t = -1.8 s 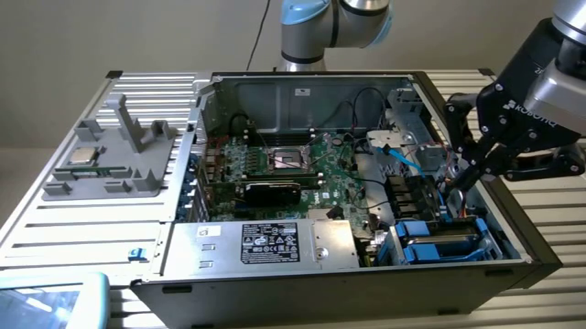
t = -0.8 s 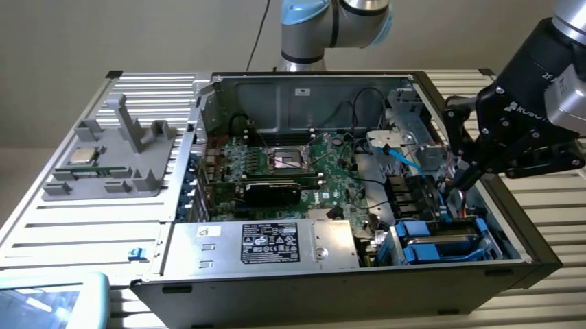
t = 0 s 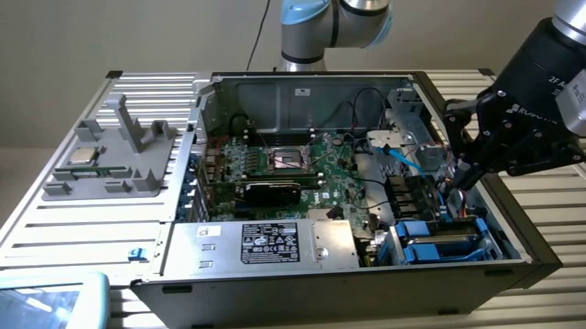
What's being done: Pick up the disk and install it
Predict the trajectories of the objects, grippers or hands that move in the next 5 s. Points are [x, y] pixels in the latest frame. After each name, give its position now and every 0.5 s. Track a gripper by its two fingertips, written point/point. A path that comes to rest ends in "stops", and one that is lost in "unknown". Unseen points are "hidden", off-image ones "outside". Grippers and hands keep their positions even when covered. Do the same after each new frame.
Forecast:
gripper: [461, 182]/[462, 182] [461, 181]/[461, 181] [461, 181]/[462, 181] [463, 181]/[463, 182] [464, 182]/[465, 182] [465, 182]/[465, 182] [465, 182]/[465, 182] [465, 182]/[465, 182] [464, 182]/[465, 182] [465, 187]/[466, 187] [466, 198]/[467, 198]

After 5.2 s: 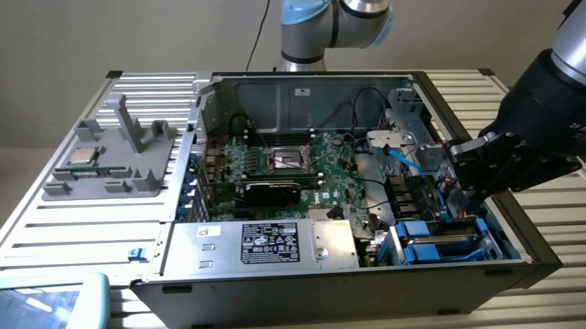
gripper: [465, 201]/[465, 201] [460, 205]/[461, 205] [459, 208]/[460, 208] [458, 211]/[458, 211] [454, 215]/[455, 215] [453, 218]/[453, 218] [454, 216]/[454, 216] [463, 210]/[463, 210] [465, 210]/[466, 210] [462, 214]/[463, 214] [461, 215]/[462, 215]

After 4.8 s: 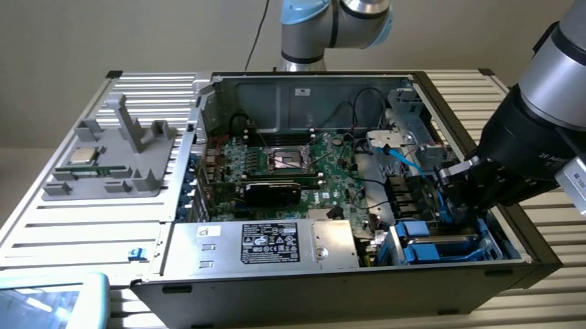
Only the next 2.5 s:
gripper: [461, 215]/[461, 215] [465, 210]/[465, 210] [464, 203]/[464, 203] [461, 195]/[461, 195] [458, 183]/[459, 183] [458, 177]/[458, 177]

